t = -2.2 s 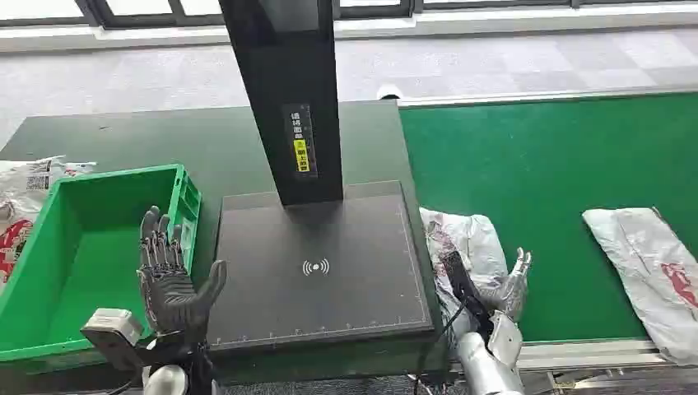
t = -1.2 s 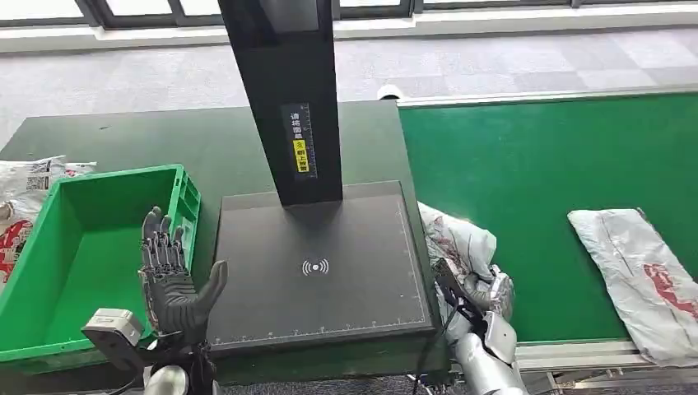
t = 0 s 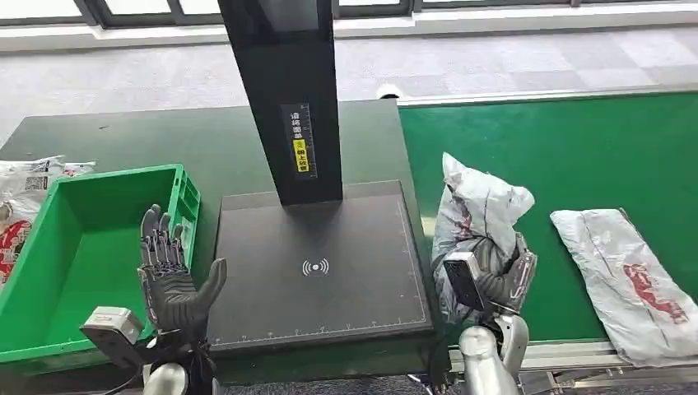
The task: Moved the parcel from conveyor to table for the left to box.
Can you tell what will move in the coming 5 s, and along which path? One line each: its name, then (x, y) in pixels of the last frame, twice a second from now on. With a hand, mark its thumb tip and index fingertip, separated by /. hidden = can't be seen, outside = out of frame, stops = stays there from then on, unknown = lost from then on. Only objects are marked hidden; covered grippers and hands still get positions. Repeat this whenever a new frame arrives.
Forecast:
crumpled white parcel bag with red print: (476, 231) (487, 222) (433, 214) (350, 254) (326, 278) (318, 288) (320, 290) (323, 292) stops
flat white parcel bag with red logo: (624, 284) (619, 285) (613, 285) (605, 286) (597, 286) (590, 286) (582, 286) (574, 287) (568, 287) (560, 287) (552, 289)
left robot hand: (220, 261)/(178, 226) (224, 258)/(182, 223) (228, 253)/(185, 219) (231, 252)/(189, 217) (230, 253)/(190, 219) (230, 256)/(190, 222) (226, 258)/(185, 227) (224, 257)/(182, 227) (257, 262)/(213, 229) (299, 275)/(258, 230) (326, 288)/(297, 230)
right robot hand: (482, 240)/(517, 235) (501, 229)/(538, 224) (440, 219)/(472, 210) (362, 242)/(392, 228) (338, 255)/(366, 238) (327, 280)/(354, 244) (349, 264)/(390, 221) (390, 236)/(438, 203) (423, 223)/(472, 188) (430, 219)/(479, 183) (411, 222)/(458, 188)

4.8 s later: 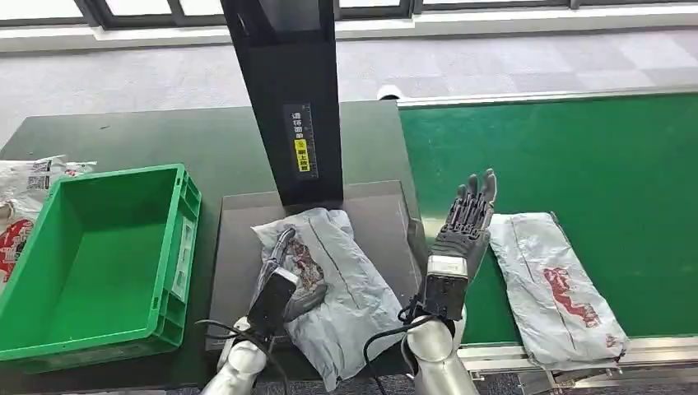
crumpled white parcel bag with red print: (326, 291) (329, 291) (338, 289) (339, 289) (321, 278) (238, 227) (176, 173) (139, 165) (70, 162) (70, 172) (83, 183)
flat white parcel bag with red logo: (555, 288) (546, 289) (539, 289) (531, 289) (523, 289) (514, 289) (504, 289) (495, 289) (486, 289) (481, 289) (478, 289)
white parcel bag with faded red print: hidden hidden hidden hidden hidden hidden hidden (695, 212) (694, 219) (693, 226) (691, 232)
left robot hand: (324, 288)/(292, 230) (329, 288)/(303, 230) (334, 273)/(323, 241) (336, 268)/(325, 252) (309, 262)/(297, 247) (226, 227)/(214, 205) (164, 173)/(145, 147) (116, 162)/(95, 136) (32, 163)/(16, 144) (16, 168)/(0, 153) (16, 173)/(0, 162)
right robot hand: (414, 222)/(461, 187) (407, 224)/(454, 190) (401, 228)/(448, 194) (400, 231)/(448, 196) (402, 234)/(450, 201) (404, 237)/(452, 203) (416, 238)/(469, 203) (421, 238)/(475, 205) stops

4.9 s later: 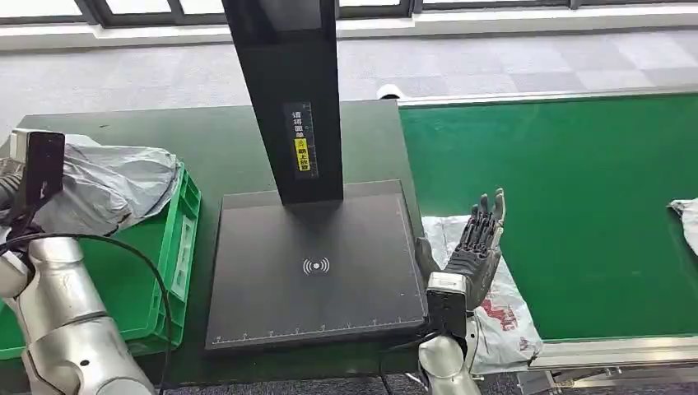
crumpled white parcel bag with red print: (84, 183) (79, 184) (74, 185) (75, 192) (100, 227) (120, 254) stops
white parcel bag with faded red print: (691, 231) (690, 237) (688, 242) (687, 248) (685, 254) (683, 259) (678, 262) (674, 265) (668, 267) (661, 268) (651, 268)
left robot hand: (16, 172)/(0, 161) (14, 173)/(0, 163) (11, 174)/(0, 165) (9, 174)/(0, 167) (13, 171)/(0, 171) (16, 169)/(0, 175) (28, 170)/(0, 176) (89, 176)/(0, 184) (98, 179)/(0, 214) (91, 181)/(0, 231) (94, 182)/(0, 230)
right robot hand: (421, 239)/(476, 206) (421, 239)/(475, 207) (420, 240)/(474, 207) (420, 240)/(473, 207) (419, 241)/(472, 208) (419, 241)/(471, 208) (423, 243)/(478, 210) (444, 250)/(510, 221) (465, 260)/(535, 241) (459, 278)/(513, 263) (452, 285)/(490, 273)

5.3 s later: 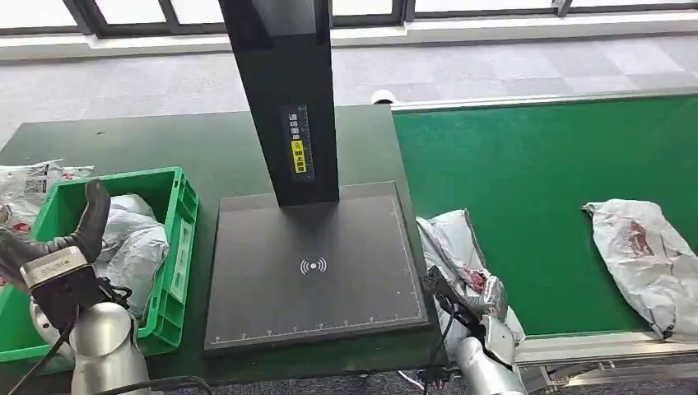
flat white parcel bag with red logo: (468, 284) (467, 284) (541, 231) (540, 195) (473, 196) (403, 204) (377, 205) (335, 240) (312, 263) stops
white parcel bag with faded red print: (645, 267) (642, 271) (643, 273) (637, 273) (631, 274) (626, 276) (619, 277) (612, 277) (604, 278) (596, 278) (589, 279)
left robot hand: (95, 182)/(0, 229) (89, 182)/(0, 231) (85, 183)/(0, 237) (89, 183)/(0, 233) (106, 179)/(0, 200) (132, 173)/(1, 147) (137, 168)/(1, 133) (137, 166)/(3, 141) (138, 166)/(3, 133) (165, 171)/(42, 125) (234, 193)/(151, 140)
right robot hand: (455, 284)/(486, 276) (457, 283)/(486, 275) (547, 254)/(579, 242) (558, 236)/(591, 223) (495, 229)/(523, 217) (429, 225)/(451, 214) (402, 220)/(423, 210) (356, 230)/(379, 210) (328, 243)/(359, 212) (353, 237)/(410, 174) (420, 245)/(495, 161)

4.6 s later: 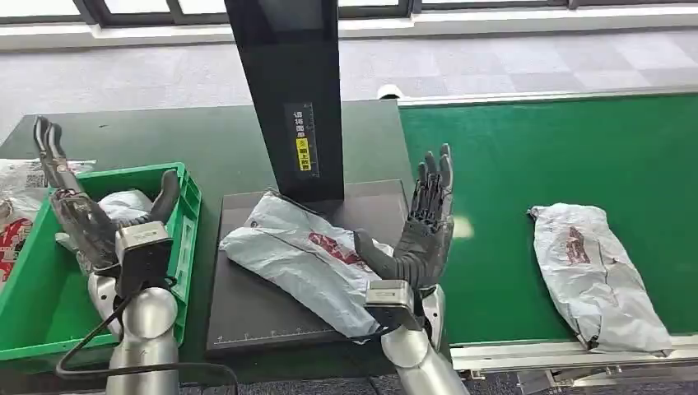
flat white parcel bag with red logo: (312, 263) (312, 263) (315, 264) (318, 265) (322, 266) (301, 254) (280, 242) (238, 230) (165, 217) (93, 204) (90, 216)
white parcel bag with faded red print: (594, 278) (587, 279) (579, 280) (572, 280) (564, 280) (556, 281) (548, 281) (539, 282) (530, 282) (520, 282) (513, 282)
left robot hand: (171, 172)/(52, 124) (249, 198)/(176, 144) (277, 223)/(229, 176) (292, 248)/(264, 210) (306, 273)/(299, 244) (285, 255)/(278, 231) (264, 237)/(257, 218) (213, 222)/(204, 209) (119, 212)/(104, 204) (24, 202)/(3, 199) (31, 217)/(11, 210)
right robot hand: (360, 235)/(423, 165) (435, 247)/(513, 160) (446, 248)/(524, 161) (441, 246)/(516, 162) (436, 244)/(507, 164) (443, 242)/(511, 167) (450, 240)/(516, 170) (457, 241)/(521, 174) (464, 245)/(528, 180) (471, 250)/(536, 185) (471, 250)/(536, 185)

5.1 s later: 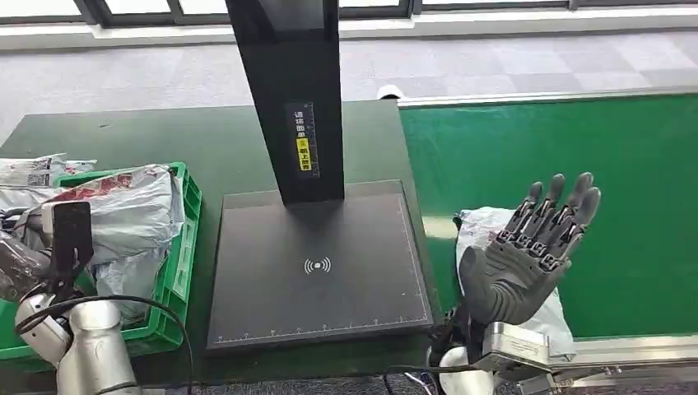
flat white parcel bag with red logo: (89, 218) (92, 238) (92, 249) (90, 252) stops
white parcel bag with faded red print: (511, 283) (503, 283) (494, 283) (486, 283) (479, 283) (476, 283) (470, 281) (465, 278) (469, 273) (562, 199) (519, 185)
left robot hand: (33, 220)/(13, 212) (25, 225)/(4, 228) (14, 223)/(0, 244) (4, 232)/(0, 264) outside outside outside outside outside outside (3, 207)/(0, 256)
right robot hand: (471, 250)/(537, 184) (470, 248)/(534, 187) (467, 246)/(532, 197) (457, 242)/(525, 206) (463, 244)/(537, 221) (455, 269)/(513, 254) (451, 280)/(497, 266) (454, 280)/(486, 272) (466, 277)/(494, 270) (561, 240)/(599, 238) (519, 226)/(557, 217)

